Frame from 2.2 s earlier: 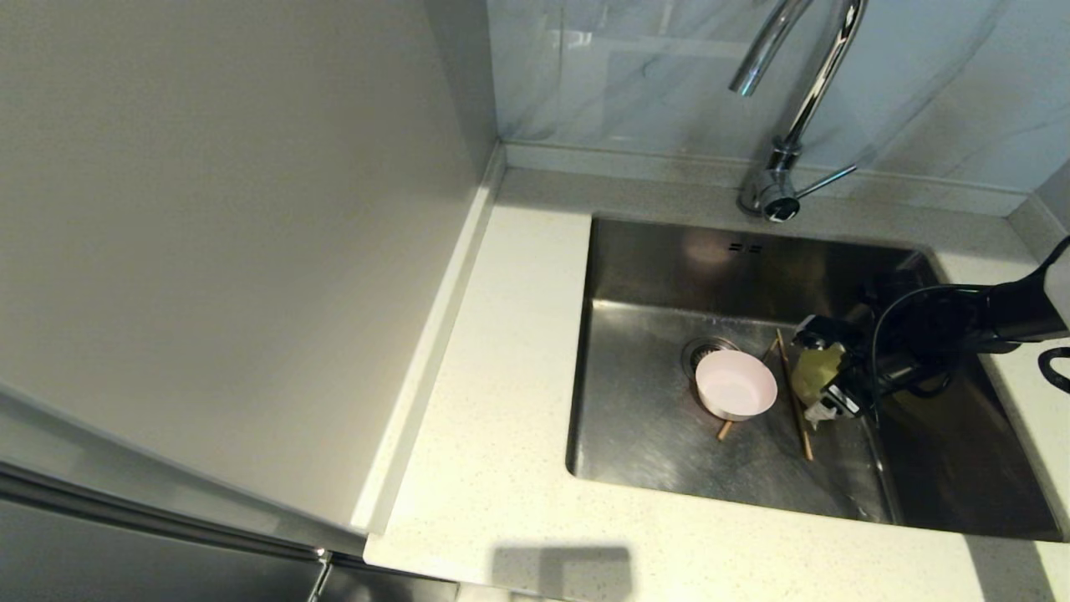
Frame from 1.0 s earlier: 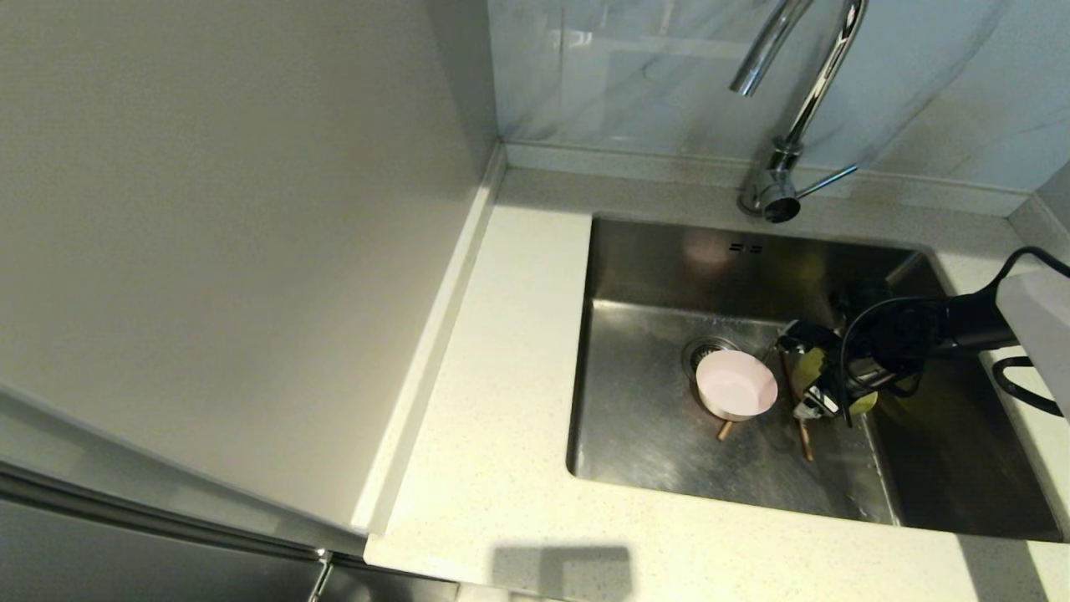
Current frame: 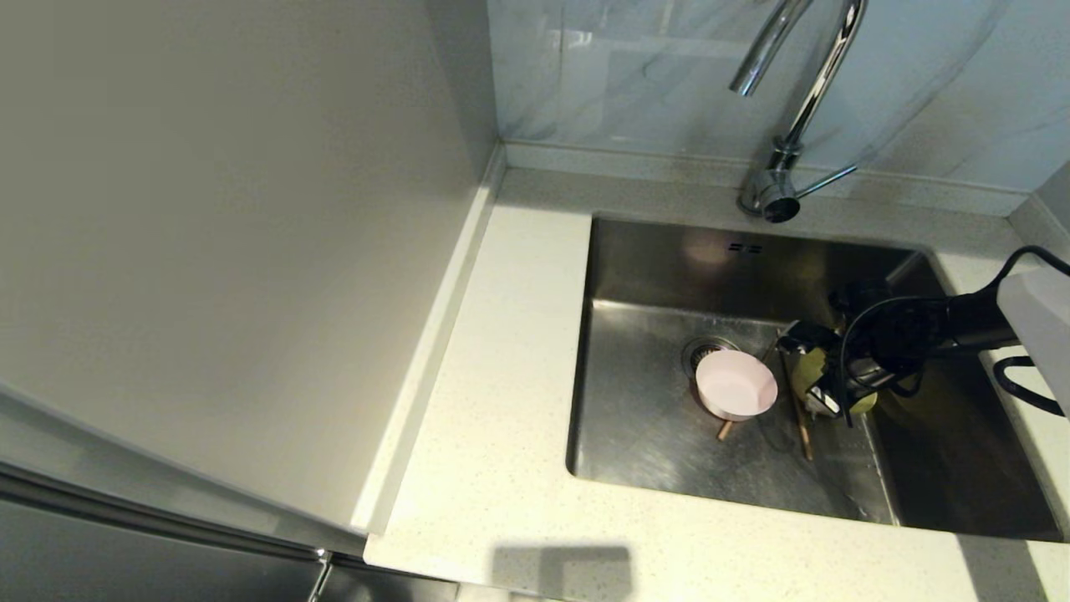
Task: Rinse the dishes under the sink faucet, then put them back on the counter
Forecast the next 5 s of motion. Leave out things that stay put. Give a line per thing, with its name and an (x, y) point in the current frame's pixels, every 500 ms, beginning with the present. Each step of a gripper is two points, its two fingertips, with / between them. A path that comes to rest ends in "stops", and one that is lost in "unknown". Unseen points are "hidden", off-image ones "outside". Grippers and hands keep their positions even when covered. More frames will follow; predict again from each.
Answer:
yellow bowl: (834, 380) (853, 369) (872, 359) (905, 309) (983, 260) (1046, 285) (1042, 308) (1038, 311) (1038, 311) (1038, 311) hidden
robot's right gripper: (813, 405)/(835, 384) (826, 391)/(827, 390) (840, 381)/(841, 381) (873, 330)/(874, 329) (946, 289)/(948, 288) (1007, 309)/(1009, 308) (1013, 331)/(1022, 326) (992, 336)/(1048, 308) (961, 320)/(1033, 287) (841, 350)/(909, 312) (781, 390)/(852, 359)

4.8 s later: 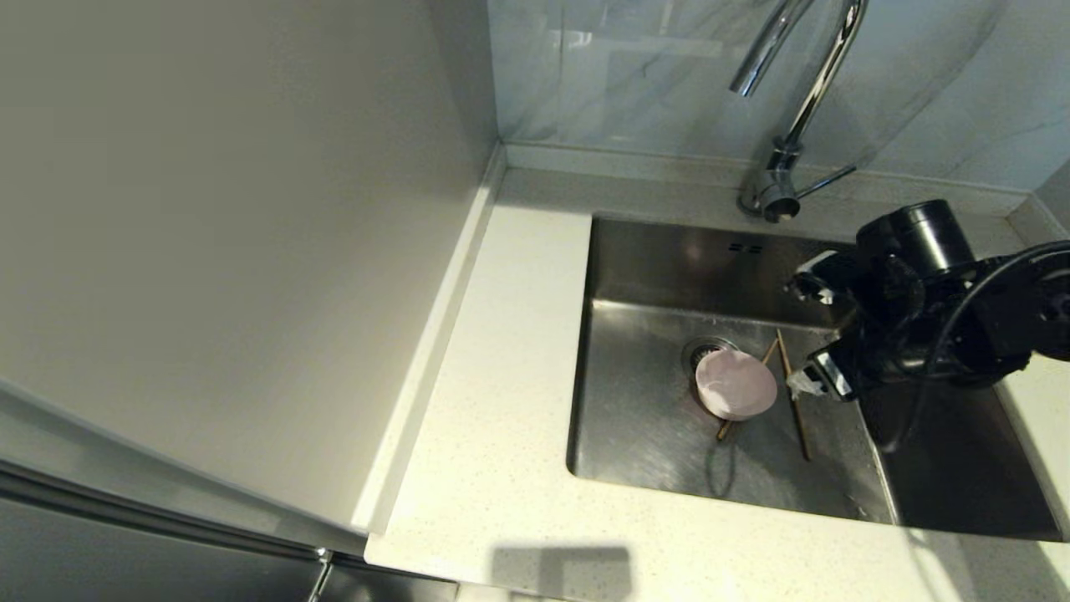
pink bowl: (736, 385) (736, 385) (736, 385) (736, 385) (736, 385) (740, 390) (749, 391) (787, 363) (824, 335) (913, 355) (1020, 392)
robot's right gripper: (796, 377)/(866, 341) (758, 394)/(833, 372) (746, 392)/(818, 378) (736, 404)/(803, 393) (741, 395)/(790, 389) (768, 393)/(771, 393) (786, 389)/(788, 389) (812, 360)/(814, 360) (859, 316)/(861, 316) (1017, 348)/(1020, 348) outside

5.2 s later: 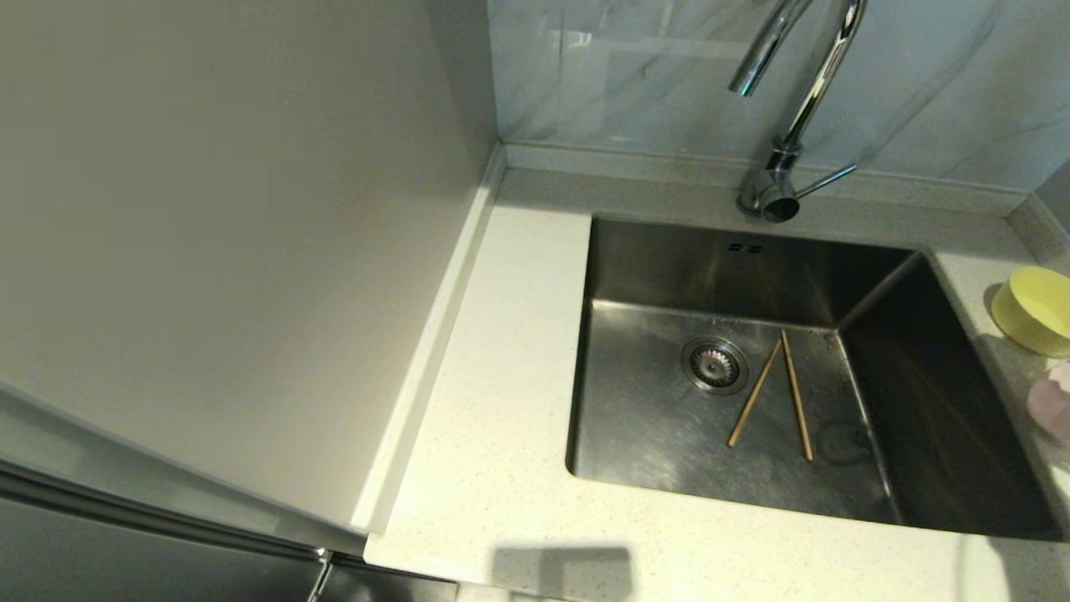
robot's right gripper: outside outside outside (1057, 341)/outside (933, 340)/(1035, 322) (858, 367)/(945, 346) (768, 363)/(843, 365) (742, 388)/(810, 389) (740, 395)/(805, 394) stops

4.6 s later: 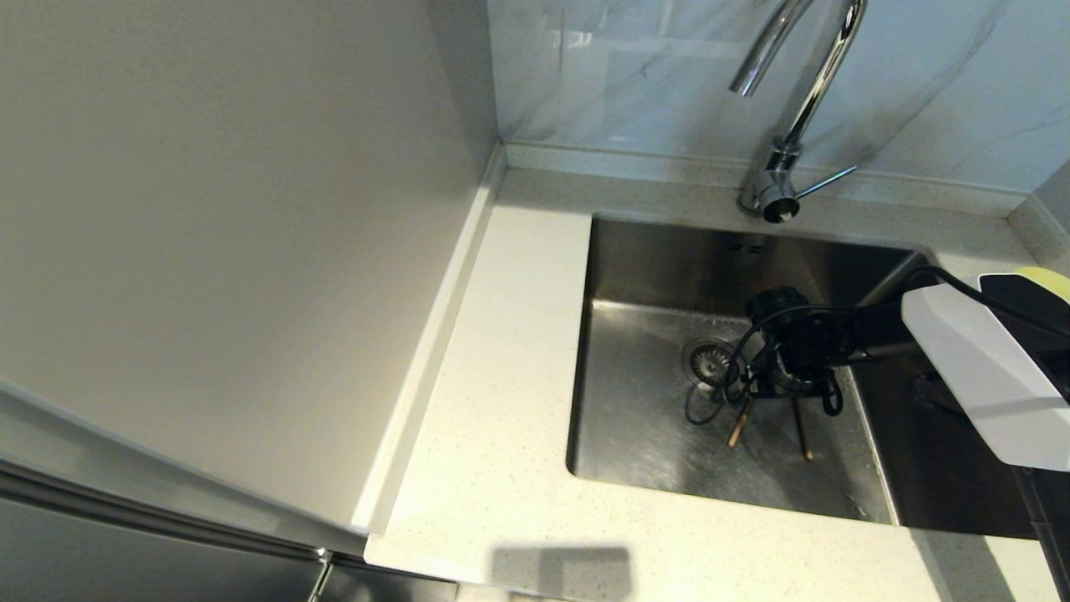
wooden chopstick: (756, 393) (756, 393) (765, 399) (777, 407) stops
robot's right gripper: (748, 391)/(810, 390) (749, 395)/(810, 392) (759, 402)/(813, 399) (784, 409)/(787, 409) (793, 405)/(794, 405) (797, 379)/(798, 378) (789, 378)/(807, 376) (771, 379)/(814, 372) (766, 390)/(817, 382) (770, 397)/(817, 391) (787, 405)/(791, 405)

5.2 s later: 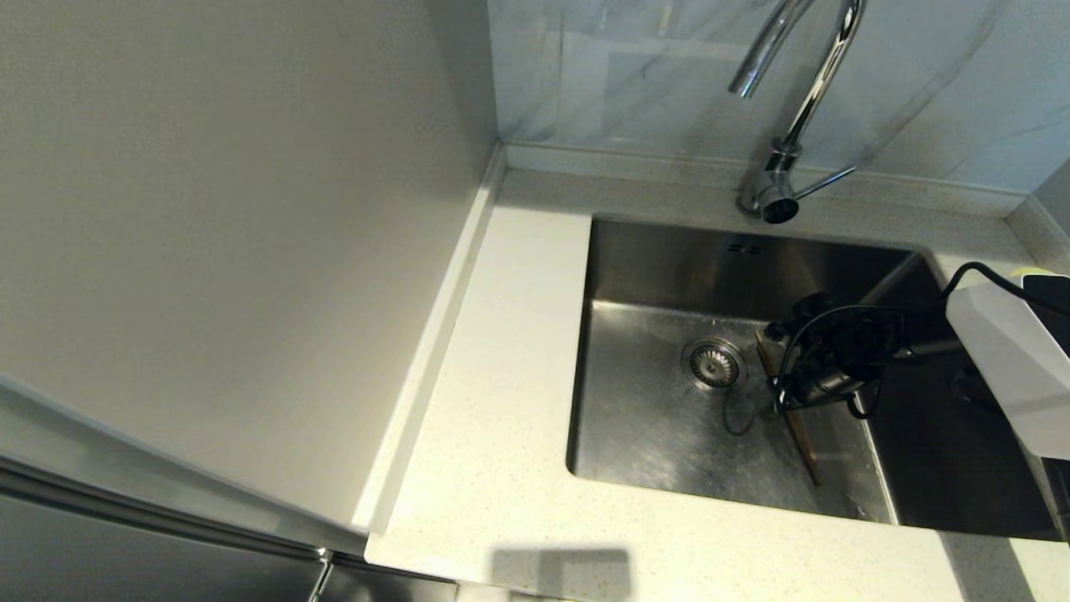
wooden chopstick: (786, 411) (789, 405) (817, 379) (860, 357) (902, 338) (929, 316) (967, 282) (1034, 250) hidden hidden hidden
wooden chopstick: (789, 396) (794, 390) (821, 366) (863, 345) (904, 325) (930, 302) (967, 263) (1034, 230) hidden hidden hidden
robot's right gripper: (785, 408)/(789, 407) (793, 392)/(797, 391) (809, 372)/(813, 371) (859, 345)/(863, 345) (901, 333)/(906, 333) (927, 326)/(933, 326) (957, 264)/(963, 264) (1033, 265)/(1041, 263) outside outside outside

